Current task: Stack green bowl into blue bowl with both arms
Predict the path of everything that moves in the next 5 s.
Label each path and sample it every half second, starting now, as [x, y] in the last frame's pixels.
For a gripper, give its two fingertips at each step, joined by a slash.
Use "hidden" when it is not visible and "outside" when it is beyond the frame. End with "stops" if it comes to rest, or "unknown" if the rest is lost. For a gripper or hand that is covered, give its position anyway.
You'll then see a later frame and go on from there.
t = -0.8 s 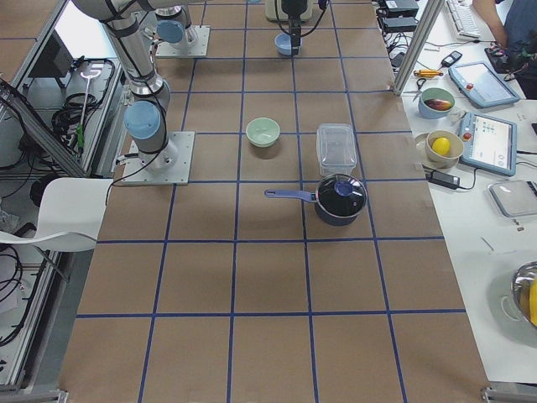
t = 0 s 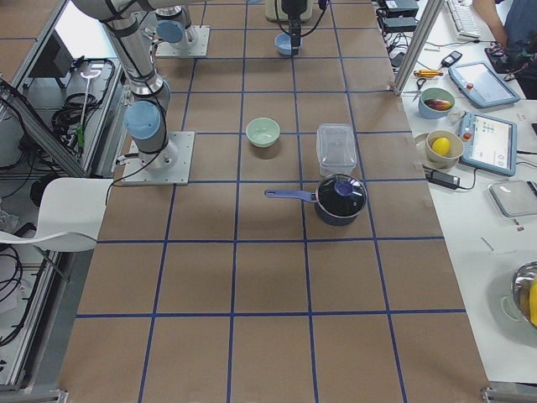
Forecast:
green bowl: [263, 132] [263, 132] [263, 132] [263, 132] [263, 132] [263, 132] [263, 132] [263, 132] [266, 129] [274, 121] [280, 103]
blue bowl: [286, 44] [286, 44] [286, 44] [286, 44] hidden hidden hidden hidden [281, 84] hidden hidden
left gripper: [295, 55]/[295, 51] [294, 56]/[294, 53] [294, 58]/[294, 54] [292, 64]/[292, 61] [286, 93]/[287, 88] [280, 122]/[282, 116] [273, 133]/[275, 127] [266, 143]/[268, 136] [266, 145]/[267, 139] [275, 136]/[275, 132] [280, 116]/[280, 113]
right gripper: outside outside outside [285, 54]/[284, 49] [285, 57]/[284, 53] [286, 60]/[285, 57] [287, 71]/[286, 67] [289, 83]/[287, 78] [291, 76]/[289, 72] [296, 45]/[295, 40] outside

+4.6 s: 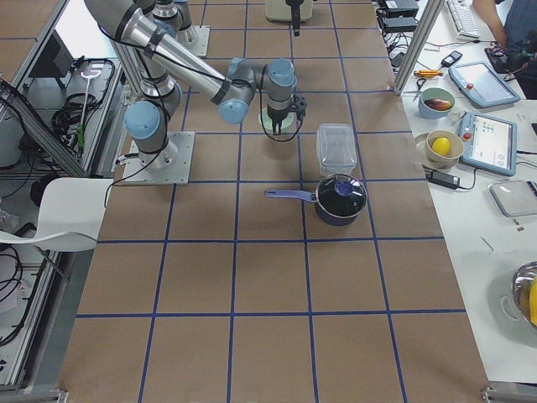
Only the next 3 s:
green bowl: [276, 119] [281, 97] [286, 75] [284, 76] [282, 81] stops
left gripper: [277, 133]/[277, 130] [281, 110]/[281, 107] [284, 86]/[285, 83] [284, 84]/[286, 80] [285, 83]/[286, 78] [288, 72]/[288, 67] [291, 61]/[291, 57]

